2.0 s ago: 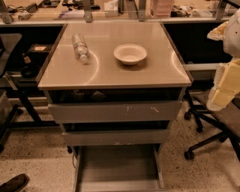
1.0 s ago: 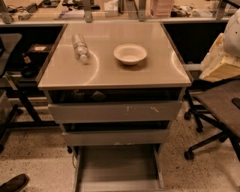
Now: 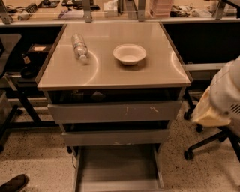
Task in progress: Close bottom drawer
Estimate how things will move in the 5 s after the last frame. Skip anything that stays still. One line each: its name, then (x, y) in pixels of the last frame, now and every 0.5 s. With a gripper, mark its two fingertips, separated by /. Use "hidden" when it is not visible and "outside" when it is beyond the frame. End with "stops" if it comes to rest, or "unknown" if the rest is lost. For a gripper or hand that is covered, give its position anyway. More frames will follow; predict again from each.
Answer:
robot gripper: (192, 115)/(194, 121) (184, 147)/(185, 153) (181, 157)/(182, 163) (175, 176)/(175, 181) (170, 185)/(170, 189) (167, 190)/(167, 190) outside outside outside outside outside

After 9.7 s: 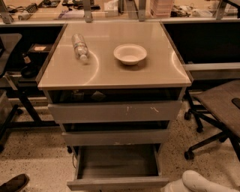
grey drawer: (118, 165) (118, 165) (118, 165) (118, 165) (118, 165) (118, 165) (118, 164) (118, 164) (118, 164) (117, 155) (117, 155)
robot gripper: outside outside outside (149, 190)/(150, 190) (147, 188)/(148, 190) (145, 185)/(146, 188) (144, 184)/(145, 187) (145, 183)/(145, 188) (146, 182)/(142, 190) (153, 174)/(144, 190) (150, 176)/(143, 190)

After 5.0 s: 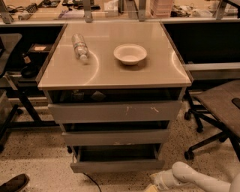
grey drawer: (117, 155) (117, 155) (117, 155) (117, 155) (117, 155) (117, 155) (117, 155) (117, 155) (117, 153) (117, 151) (117, 148)
robot gripper: (150, 176)/(143, 190) (146, 182)/(145, 189) (144, 182)/(145, 186) (143, 179)/(144, 183) (141, 175)/(142, 179) (139, 172)/(141, 175) (138, 169)/(139, 171) (138, 167)/(139, 170) (140, 163)/(138, 173) (143, 160)/(137, 176) (145, 156)/(136, 180)

